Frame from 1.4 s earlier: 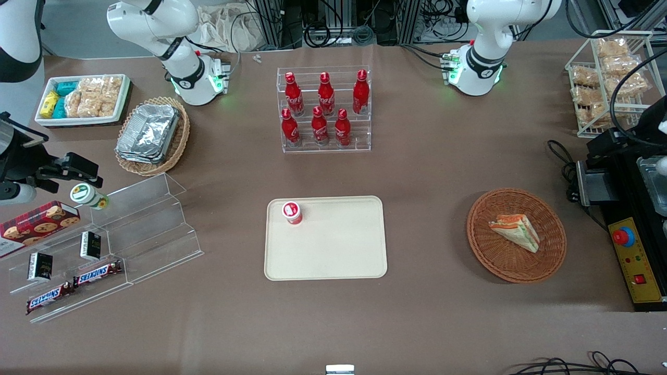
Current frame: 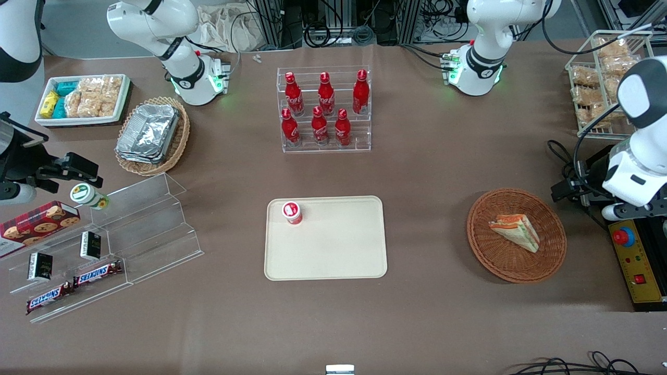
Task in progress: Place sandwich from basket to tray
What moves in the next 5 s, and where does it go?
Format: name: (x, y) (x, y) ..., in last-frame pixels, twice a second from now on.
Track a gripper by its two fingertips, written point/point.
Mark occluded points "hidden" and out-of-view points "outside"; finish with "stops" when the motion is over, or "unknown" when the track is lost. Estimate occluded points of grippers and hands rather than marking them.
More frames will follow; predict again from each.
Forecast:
wrapped triangular sandwich: (517, 230) (517, 230) (517, 230) (517, 230) (519, 228) (532, 214) (556, 176) (514, 171) (441, 197) (385, 220) (368, 232)
gripper: (553, 200)/(589, 196) (542, 219)/(566, 203) (531, 238)/(545, 214) (520, 241)/(532, 218) (517, 240)/(527, 221) (537, 220)/(541, 213) (568, 182)/(572, 177) (517, 166)/(523, 164) (436, 175)/(442, 174) (376, 212)/(381, 211) (363, 224)/(367, 225)

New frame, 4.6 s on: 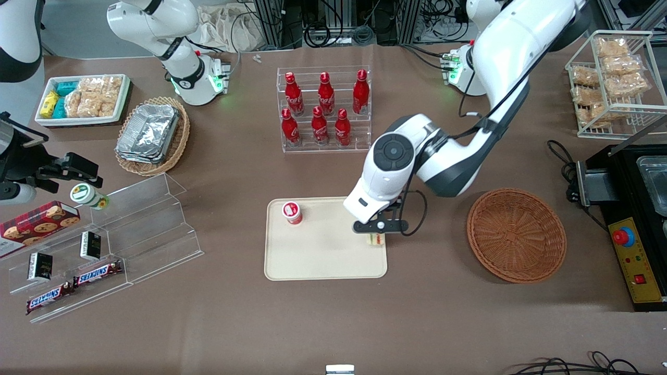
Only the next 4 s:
wrapped triangular sandwich: (375, 224) (367, 233) stops
gripper: (369, 214)/(374, 214) (363, 227)/(367, 227) (363, 232)/(375, 232) (377, 216)/(409, 215) (414, 203)/(451, 201) (473, 183)/(515, 176) (515, 183)/(557, 171) (547, 179)/(589, 169) (571, 168)/(615, 158)

